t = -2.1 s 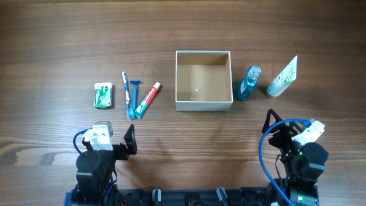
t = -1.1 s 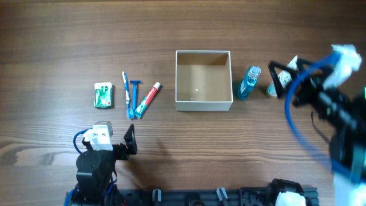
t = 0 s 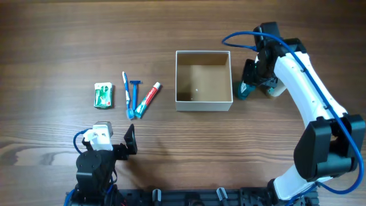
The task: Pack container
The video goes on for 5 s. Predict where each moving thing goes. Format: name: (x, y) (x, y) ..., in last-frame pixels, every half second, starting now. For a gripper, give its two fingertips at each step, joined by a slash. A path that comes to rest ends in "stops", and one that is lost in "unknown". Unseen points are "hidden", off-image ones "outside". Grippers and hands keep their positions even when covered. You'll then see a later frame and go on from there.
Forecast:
white cardboard box: (204, 81) (204, 81) (205, 81) (205, 81) (205, 81) (205, 81) (206, 87) (213, 102) stops
blue mouthwash bottle: (248, 83) (237, 77) (226, 70) (224, 68) (224, 67) (224, 66) (226, 73) (234, 92) stops
white lotion tube: (283, 79) (283, 79) (283, 79) (277, 79) (269, 79) (261, 79) (225, 75) (225, 91) (230, 101) (228, 101) (225, 101)
robot's right gripper: (248, 83)/(256, 85) (241, 70)/(251, 70) (220, 69)/(231, 69) (256, 55)/(290, 58) (291, 75)/(295, 76) (274, 83)/(275, 83) (229, 71)/(229, 71) (223, 74)/(224, 74) (235, 97)/(237, 97) (229, 83)/(254, 80) (288, 63)/(317, 81)

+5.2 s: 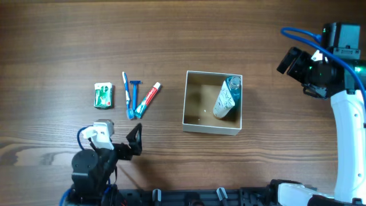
green soap packet: (104, 95) (104, 95) (104, 95) (123, 91) (196, 80) (201, 97) stops
blue and white toothbrush: (128, 96) (128, 96) (128, 96) (128, 96) (128, 96) (128, 96) (126, 96) (125, 96) (166, 96) (204, 98) (205, 102)
robot's left gripper: (113, 123)/(140, 125) (82, 88)/(111, 82) (97, 97)/(113, 95) (109, 83)/(119, 82) (199, 76)/(210, 80) (155, 76)/(178, 78) (111, 87)/(127, 84) (122, 98)/(122, 98) (185, 67)/(186, 67) (173, 85)/(188, 87) (124, 93)/(139, 93)

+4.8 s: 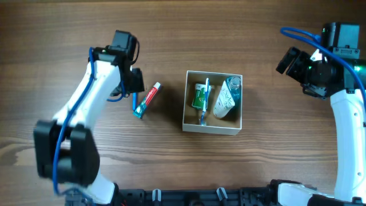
blue razor: (135, 94) (137, 88) (155, 89) (184, 98) (189, 100) hidden hidden hidden hidden hidden hidden
red and teal toothpaste tube: (146, 101) (147, 101) (147, 101) (147, 101) (147, 101) (160, 103) (176, 104) (189, 105) stops
robot's left gripper: (121, 89)/(139, 87) (133, 100)/(133, 100) (196, 81)/(199, 81) (146, 73)/(166, 75) (145, 94)/(155, 96) (167, 76)/(168, 76) (186, 83)/(213, 87) (113, 80)/(153, 82) (96, 106)/(124, 97) (104, 118)/(131, 116) (100, 116)/(128, 114)

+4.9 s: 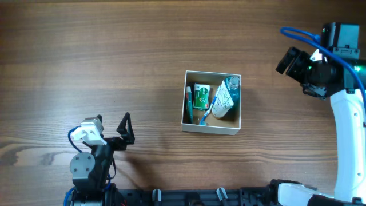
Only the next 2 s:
robot's right gripper: (281, 67)/(309, 84) (273, 102)/(311, 96) (249, 119)/(275, 116) stops

